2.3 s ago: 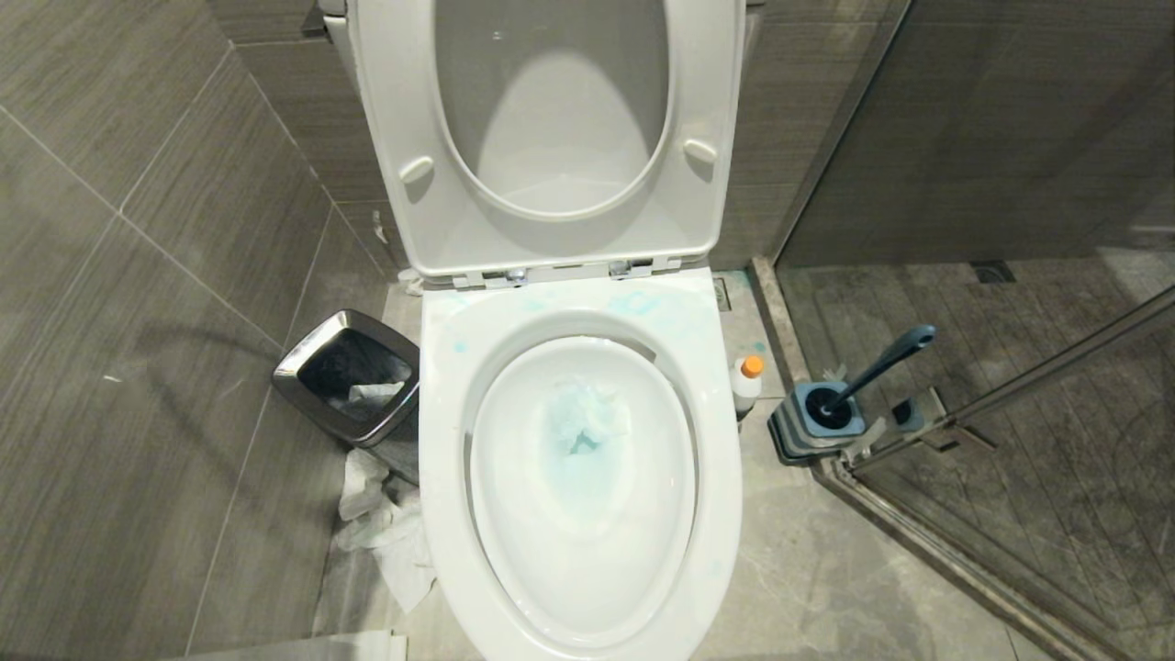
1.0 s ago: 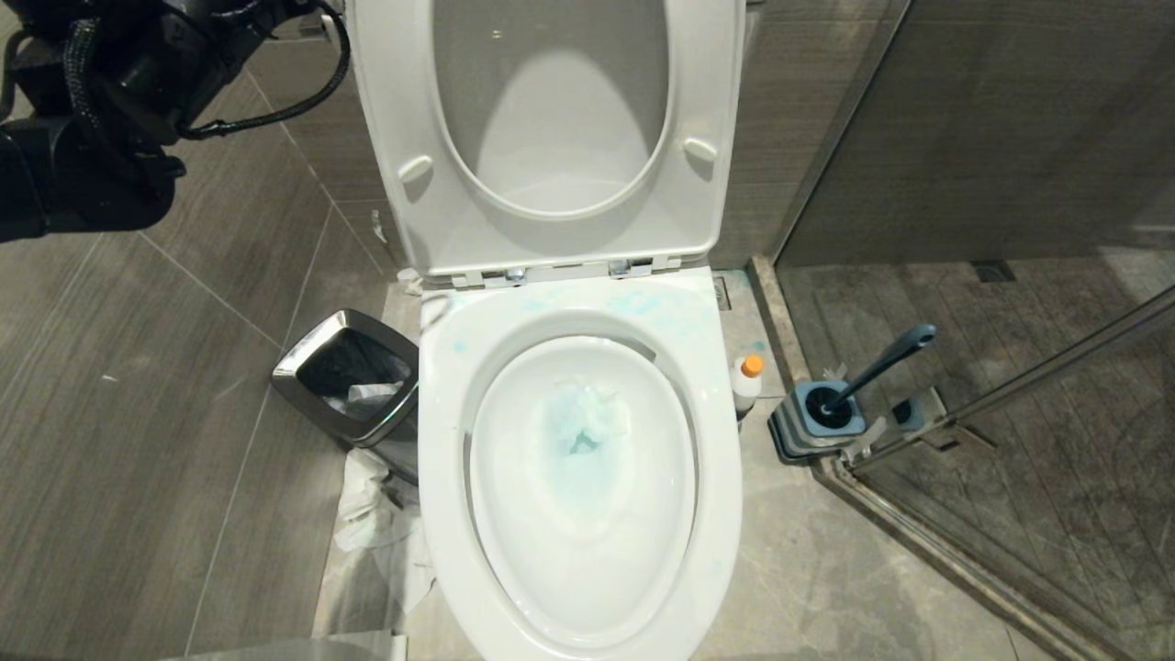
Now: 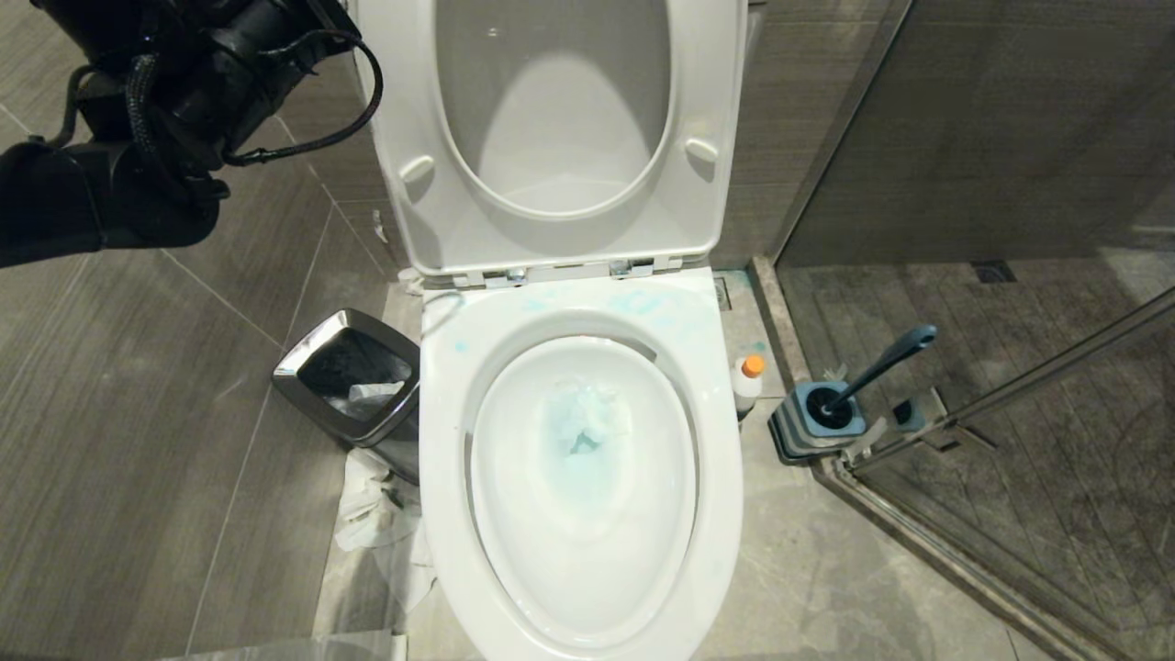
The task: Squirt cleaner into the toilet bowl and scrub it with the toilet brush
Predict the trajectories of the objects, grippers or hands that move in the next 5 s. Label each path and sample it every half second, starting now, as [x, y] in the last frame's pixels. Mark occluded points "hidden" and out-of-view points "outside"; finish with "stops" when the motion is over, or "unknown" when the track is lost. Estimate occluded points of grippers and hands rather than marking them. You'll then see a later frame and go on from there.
white toilet lid and seat: [554, 125] [561, 123] [568, 121] [577, 224] [585, 342] [593, 452] stops
robot's left gripper: outside outside [415, 124] [392, 267] [406, 423] [459, 467] [489, 508] [498, 546] [499, 564] [480, 511] [319, 153]

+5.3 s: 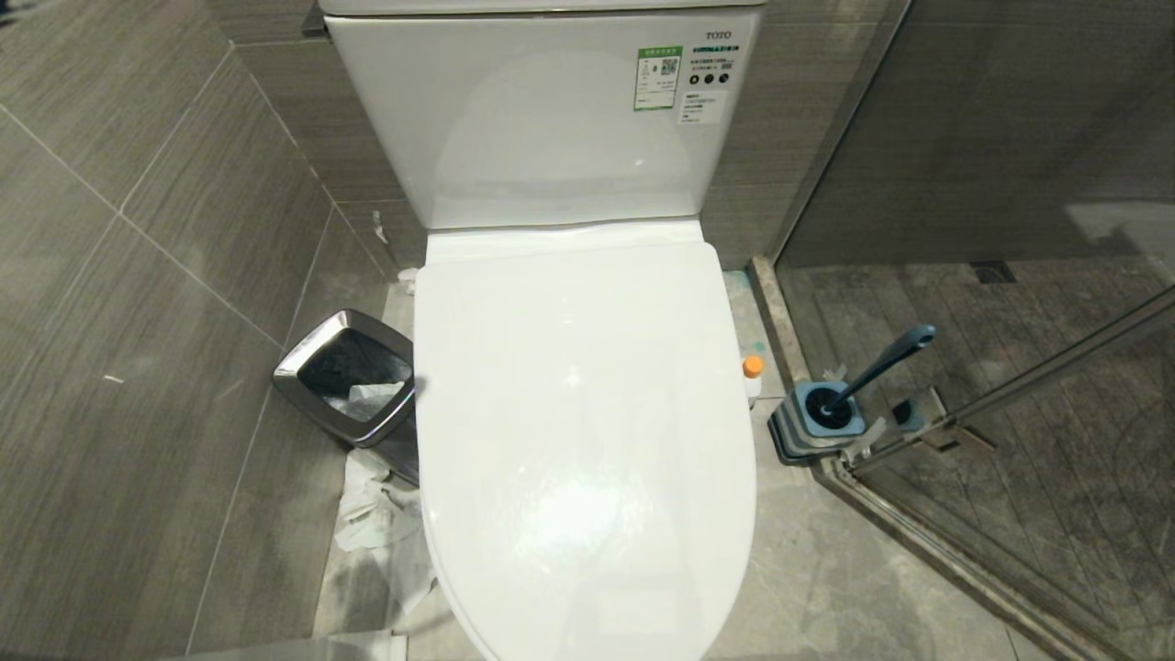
robot's left gripper: outside [14, 48] [48, 57] [247, 192] [310, 249] [296, 266] [287, 315] [283, 338] [289, 371] [315, 424] [338, 470]

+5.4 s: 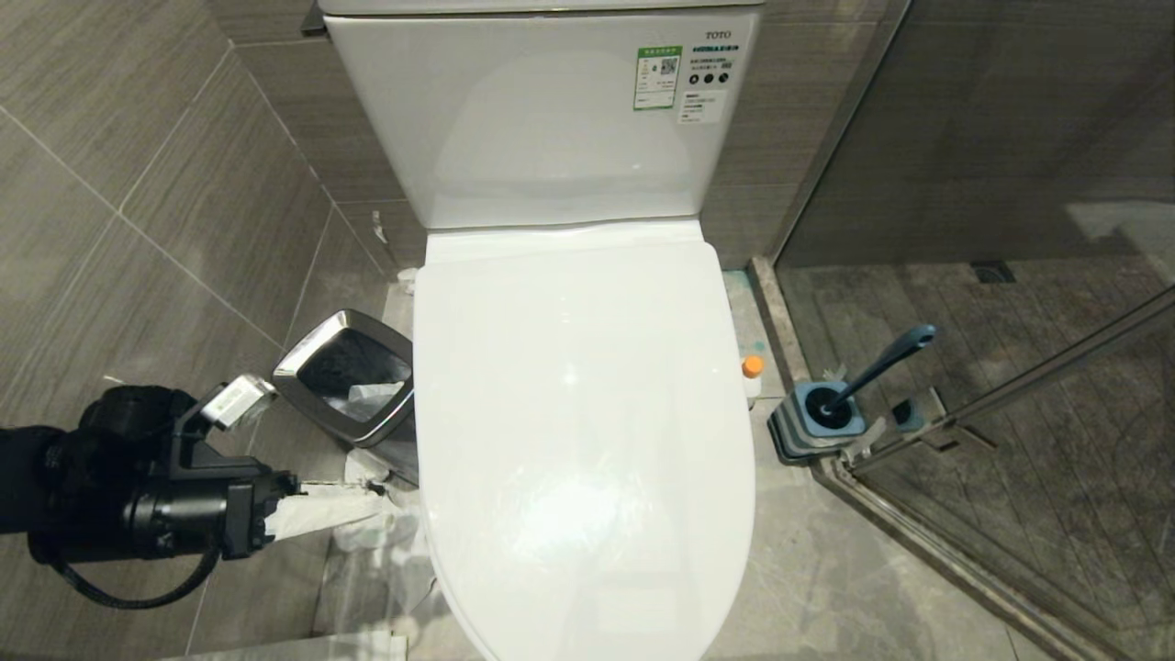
robot's left gripper: [356, 501] [380, 527] [400, 536] [409, 538] [419, 536] [434, 542] [448, 543] [435, 532] [425, 527] [409, 536] [388, 538]

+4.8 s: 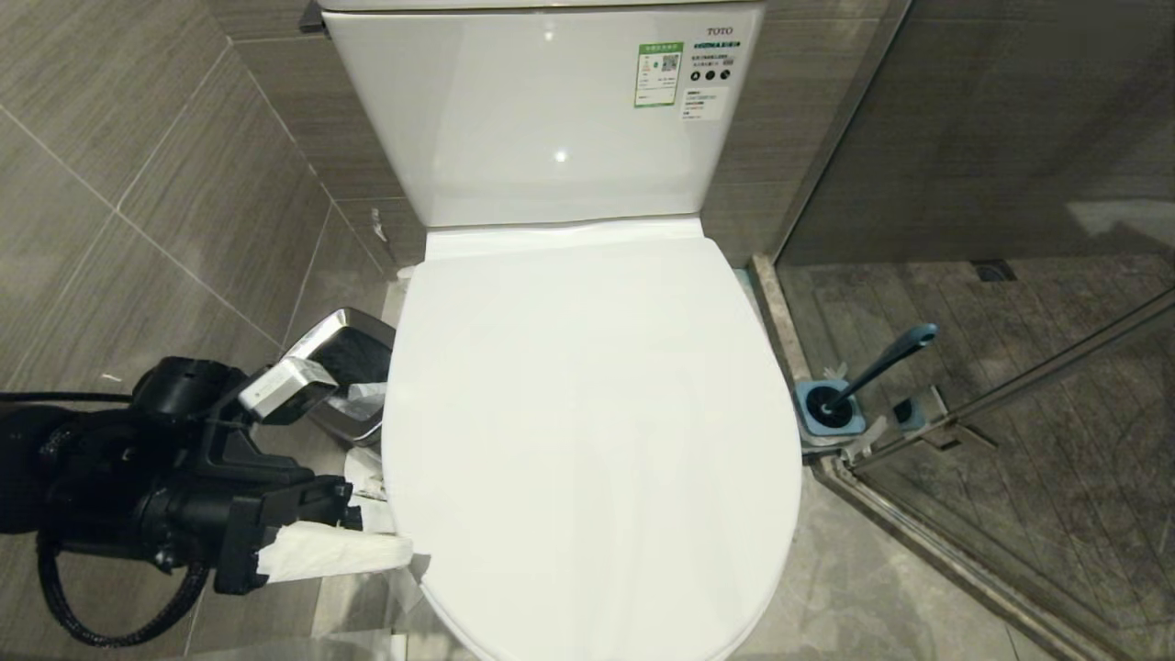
white toilet lid and seat: [589, 454] [589, 445] [589, 433] [588, 390] [586, 347] [577, 230] [565, 146] [559, 125] stops
robot's left gripper: [398, 536] [378, 554] [364, 554] [345, 518] [323, 453] [336, 346] [355, 238] [336, 166] [331, 172] [317, 169] [357, 168]

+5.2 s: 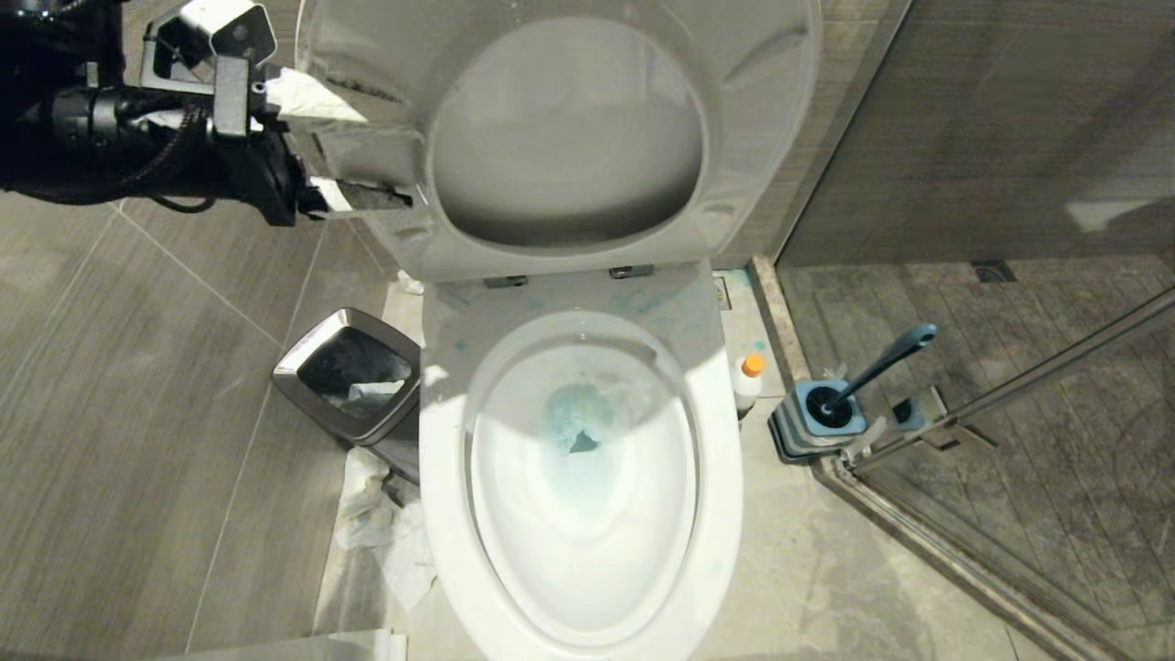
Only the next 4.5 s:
robot's left gripper: [383, 152] [418, 100] [395, 65] [364, 31] [387, 54] [405, 72] [397, 53] [314, 83] [262, 183] [127, 1]

